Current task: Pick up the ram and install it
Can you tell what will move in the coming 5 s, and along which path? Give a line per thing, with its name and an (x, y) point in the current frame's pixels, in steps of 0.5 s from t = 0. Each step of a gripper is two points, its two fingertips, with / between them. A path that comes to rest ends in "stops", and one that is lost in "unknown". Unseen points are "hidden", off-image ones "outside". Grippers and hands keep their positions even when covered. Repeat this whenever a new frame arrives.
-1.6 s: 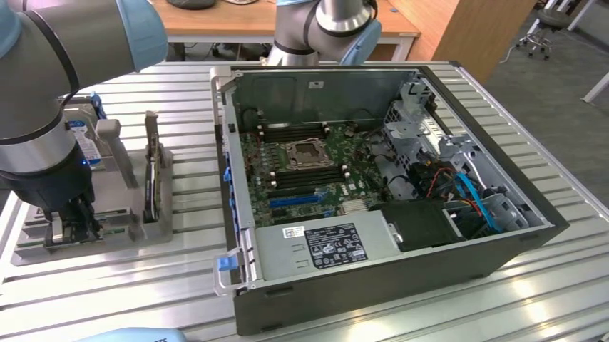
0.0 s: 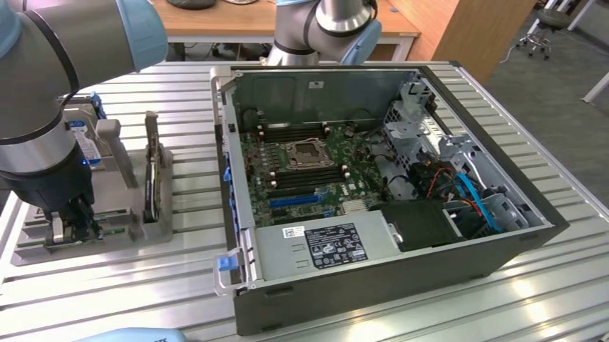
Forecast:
green RAM stick: (72, 241) (72, 241) (72, 241) (71, 240) (70, 239) (69, 237) (67, 234) (64, 231) (61, 228) (58, 224) (55, 219)
gripper: (90, 236)/(90, 237) (90, 236)/(90, 237) (90, 236)/(90, 236) (89, 234)/(89, 235) (88, 233)/(88, 233) (87, 230)/(87, 231) (85, 228)/(85, 229) (83, 225)/(82, 225) (80, 221)/(80, 222) (77, 217)/(77, 218) (74, 213)/(74, 213)

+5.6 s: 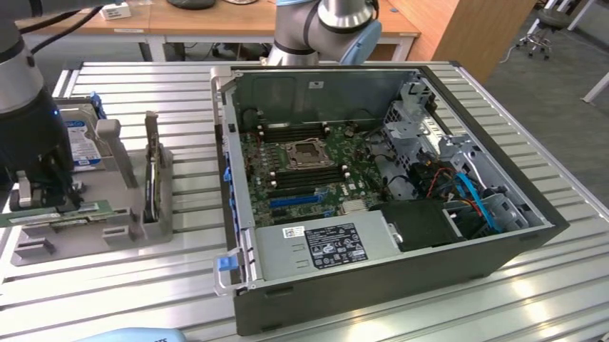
green RAM stick: (50, 214) (47, 210) (44, 205) (41, 201) (38, 197) (34, 192) (29, 187) (25, 181) (20, 175) (16, 168) (12, 163)
gripper: (70, 207)/(70, 208) (67, 202)/(67, 203) (64, 198)/(64, 199) (61, 194)/(61, 195) (59, 190)/(58, 191) (55, 184)/(55, 185) (51, 179)/(51, 180) (46, 172)/(46, 173) (41, 165)/(41, 166) (36, 157)/(36, 158) (31, 150)/(31, 151)

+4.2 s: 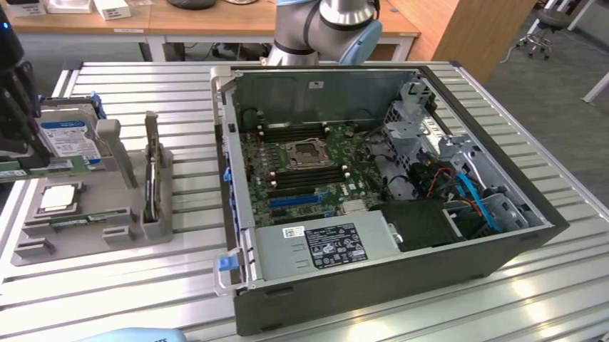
green RAM stick: (18, 172) (14, 166) (10, 160) (6, 154) (2, 148) (5, 147) (9, 146) (14, 146) (19, 145) (29, 143) (42, 142)
gripper: (39, 162)/(39, 163) (34, 154)/(34, 155) (29, 147)/(28, 148) (24, 139)/(23, 140) (21, 135)/(20, 136) (21, 135)/(20, 136) (24, 135)/(24, 136) (32, 135)/(32, 135) (43, 134)/(43, 135) (53, 133)/(53, 134) (64, 133)/(64, 134)

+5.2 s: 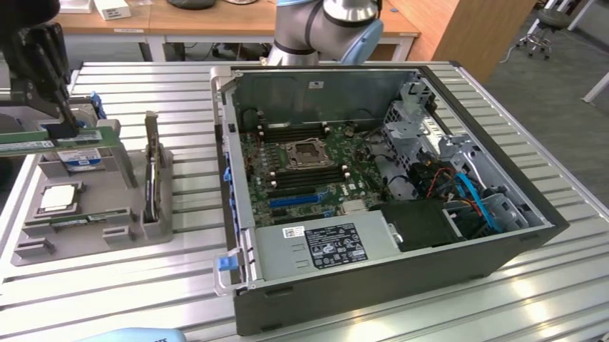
green RAM stick: (47, 142) (56, 140) (68, 139) (83, 138) (98, 137) (113, 136) (132, 135) (153, 134) (175, 133) (192, 132) (208, 131)
gripper: (69, 133)/(68, 133) (79, 132)/(79, 133) (92, 131)/(92, 132) (107, 130)/(106, 131) (122, 129)/(122, 130) (140, 128)/(140, 129) (159, 127)/(159, 128) (180, 126)/(180, 127) (200, 125)/(200, 126) (219, 124)/(219, 124) (235, 123)/(236, 123)

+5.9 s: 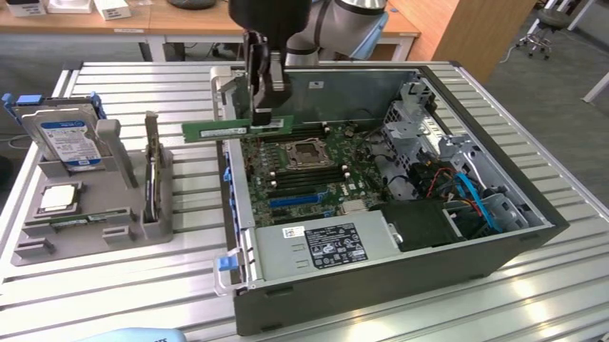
green RAM stick: (238, 128) (251, 127) (265, 126) (280, 125) (291, 125) (303, 125) (313, 124) (323, 124) (333, 123) (343, 123) (351, 122)
gripper: (260, 121)/(261, 122) (273, 121)/(273, 121) (286, 120)/(286, 120) (299, 119)/(299, 120) (311, 118)/(311, 119) (322, 118)/(322, 118) (333, 117)/(333, 118) (344, 116)/(344, 117) (354, 116)/(354, 116) (362, 115)/(363, 116) (371, 115)/(371, 115)

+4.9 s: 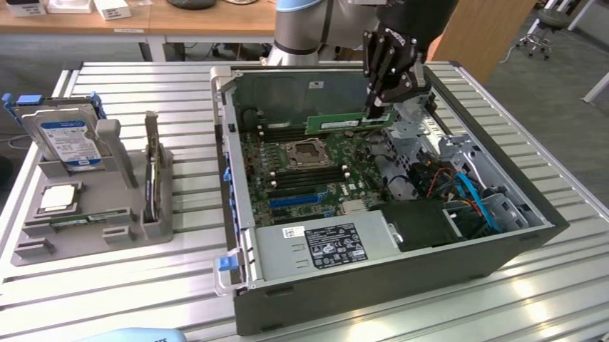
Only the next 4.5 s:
green RAM stick: (350, 123) (356, 122) (361, 121) (367, 121) (364, 121) (359, 121) stops
gripper: (369, 115)/(370, 115) (378, 114)/(378, 115) (386, 114)/(386, 114) (387, 114)/(388, 114) (385, 114)/(386, 114) (378, 114)/(379, 114) stops

